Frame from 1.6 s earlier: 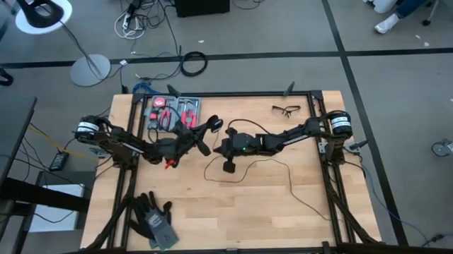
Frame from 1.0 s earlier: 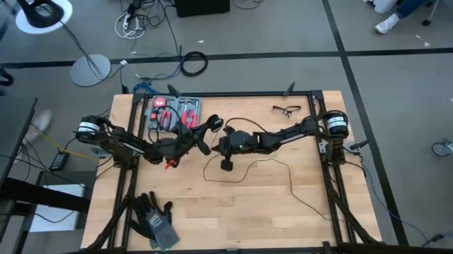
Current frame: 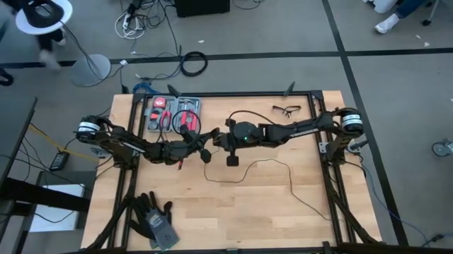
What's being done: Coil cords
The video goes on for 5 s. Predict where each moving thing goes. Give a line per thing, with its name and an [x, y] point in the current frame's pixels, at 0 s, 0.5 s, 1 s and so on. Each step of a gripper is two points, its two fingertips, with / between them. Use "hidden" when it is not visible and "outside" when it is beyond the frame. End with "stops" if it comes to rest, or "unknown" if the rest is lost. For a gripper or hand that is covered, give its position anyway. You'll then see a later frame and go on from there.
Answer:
black wire spool: [217, 135] [218, 137] [219, 138] [220, 138] [219, 132] [206, 129] stops
robot's left gripper: [211, 134]/[211, 134] [213, 137]/[213, 137] [215, 138]/[215, 138] [214, 137]/[214, 137] [212, 131]/[212, 131] [199, 128]/[199, 128] stops
robot's right gripper: [214, 144]/[214, 144] [214, 146]/[214, 146] [213, 140]/[213, 140] [231, 133]/[231, 133] [232, 143]/[232, 141] [233, 149]/[233, 148] [219, 150]/[220, 147] [214, 140]/[216, 134] [215, 137]/[218, 132] [216, 135]/[216, 135] [202, 150]/[202, 150]

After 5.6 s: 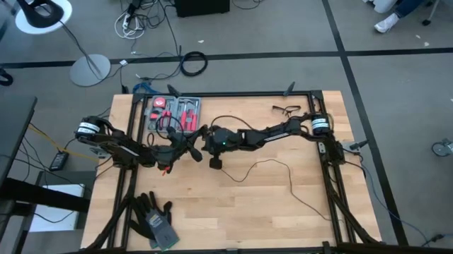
robot's right gripper: [202, 150]/[202, 150] [203, 142]/[203, 142] [209, 133]/[209, 133] [216, 131]/[216, 131] [214, 126]/[214, 126] [212, 137]/[212, 137] [228, 141]/[228, 140] [241, 152]/[242, 148] [245, 143]/[245, 139] [221, 147]/[221, 143] [216, 144]/[216, 141]

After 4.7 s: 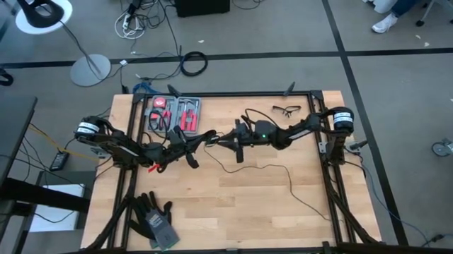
black wire spool: [211, 138] [212, 139] [212, 141] [213, 141] [213, 142] [212, 140] [209, 133] [212, 126] [215, 122] stops
robot's left gripper: [205, 136]/[205, 136] [206, 137]/[206, 137] [208, 141]/[208, 141] [209, 143]/[209, 143] [209, 145]/[209, 145] [208, 142]/[208, 142] [203, 135]/[203, 135] [208, 127]/[208, 127] [210, 124]/[210, 124] stops
robot's right gripper: [218, 143]/[218, 140] [216, 143]/[216, 142] [219, 141]/[219, 141] [220, 140]/[220, 140] [220, 140]/[220, 140] [224, 141]/[223, 138] [246, 142]/[246, 140] [253, 145]/[254, 144] [227, 142]/[227, 141] [223, 129]/[225, 125] [222, 132]/[223, 128]

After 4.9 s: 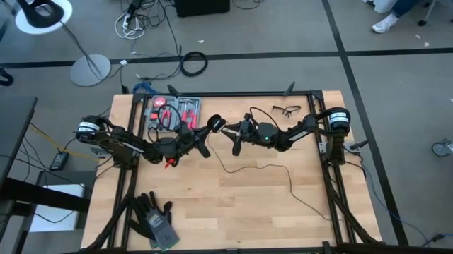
black wire spool: [217, 123] [217, 123] [217, 124] [218, 126] [215, 124] [215, 127] [215, 127] [220, 126] [226, 127] [228, 134] [228, 135]
robot's left gripper: [211, 126]/[211, 126] [211, 126]/[211, 126] [211, 126]/[211, 126] [213, 128]/[213, 128] [210, 127]/[210, 127] [210, 129]/[210, 129] [210, 129]/[210, 129] [215, 126]/[215, 126] [222, 130]/[222, 130] [222, 135]/[222, 135] [222, 137]/[222, 137]
robot's right gripper: [222, 131]/[223, 126] [222, 132]/[223, 128] [223, 130]/[223, 129] [215, 133]/[215, 133] [211, 141]/[211, 141] [217, 146]/[217, 146] [221, 151]/[221, 151] [219, 150]/[219, 150] [219, 144]/[219, 144] [222, 139]/[222, 139] [230, 134]/[230, 134]

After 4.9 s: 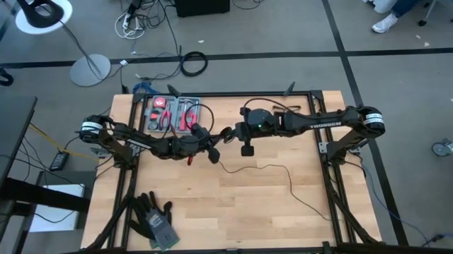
black wire spool: [228, 135] [228, 138] [229, 140] [230, 142] [232, 142] [230, 141] [222, 135] [213, 126] [210, 121] stops
robot's left gripper: [222, 136]/[222, 136] [223, 140]/[223, 140] [222, 139]/[222, 139] [223, 142]/[223, 142] [225, 140]/[225, 140] [225, 139]/[225, 139] [213, 135]/[213, 135] [205, 125]/[205, 125] [202, 121]/[202, 121] stops
robot's right gripper: [228, 134]/[228, 134] [230, 140]/[230, 140] [231, 141]/[231, 141] [236, 138]/[236, 138] [240, 140]/[240, 140] [245, 141]/[245, 138] [242, 146]/[242, 143] [222, 156]/[222, 153] [212, 147]/[213, 141] [211, 146]/[212, 145] [207, 146]/[207, 145]

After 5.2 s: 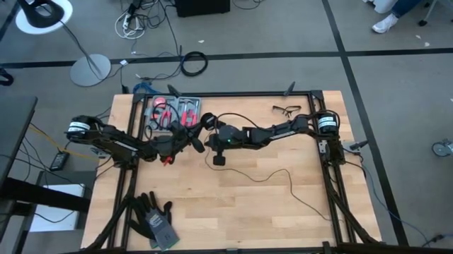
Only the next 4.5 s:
black wire spool: [209, 121] [206, 123] [207, 126] [212, 132] [214, 131] [213, 139] [213, 147] [215, 148] [217, 146] [218, 147]
robot's left gripper: [204, 124]/[204, 124] [203, 127]/[203, 127] [204, 129]/[204, 129] [208, 135]/[208, 135] [209, 134]/[209, 134] [209, 140]/[209, 140] [208, 150]/[208, 150] [210, 150]/[210, 150] [214, 147]/[214, 147] [215, 146]/[215, 146]
robot's right gripper: [205, 144]/[205, 144] [205, 139]/[205, 139] [208, 138]/[208, 138] [220, 122]/[220, 122] [229, 139]/[229, 138] [234, 144]/[234, 143] [224, 148]/[224, 144] [224, 149]/[223, 143] [224, 148]/[224, 148] [223, 149]/[223, 148]

